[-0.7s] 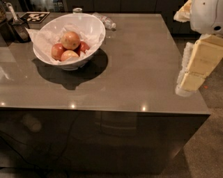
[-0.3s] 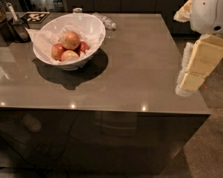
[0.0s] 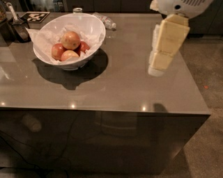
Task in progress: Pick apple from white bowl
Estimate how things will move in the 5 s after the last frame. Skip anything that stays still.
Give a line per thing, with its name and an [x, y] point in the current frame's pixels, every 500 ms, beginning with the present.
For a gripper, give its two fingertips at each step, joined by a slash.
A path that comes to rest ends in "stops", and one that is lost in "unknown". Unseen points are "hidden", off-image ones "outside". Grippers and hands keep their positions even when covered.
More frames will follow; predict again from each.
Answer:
robot gripper with yellow fingers: [155, 73]/[153, 7] [143, 67]/[144, 3] [128, 57]/[132, 1] [111, 44]/[119, 0] [96, 38]/[107, 0] [86, 35]/[98, 0] [78, 32]/[93, 0] [70, 31]/[88, 1] [66, 34]/[86, 3] [64, 39]/[87, 13] [62, 41]/[86, 16]

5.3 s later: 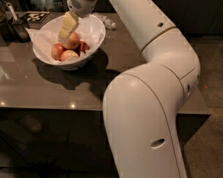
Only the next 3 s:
red-yellow apple: [71, 40] [71, 40] [71, 40] [71, 41] [71, 41] [68, 40] [62, 35]
robot gripper with yellow fingers: [62, 41]/[86, 16] [60, 45]/[85, 23] [59, 47]/[82, 29] [61, 47]/[80, 33] [65, 46]/[77, 36] [63, 44]/[75, 34] [55, 40]/[68, 30]

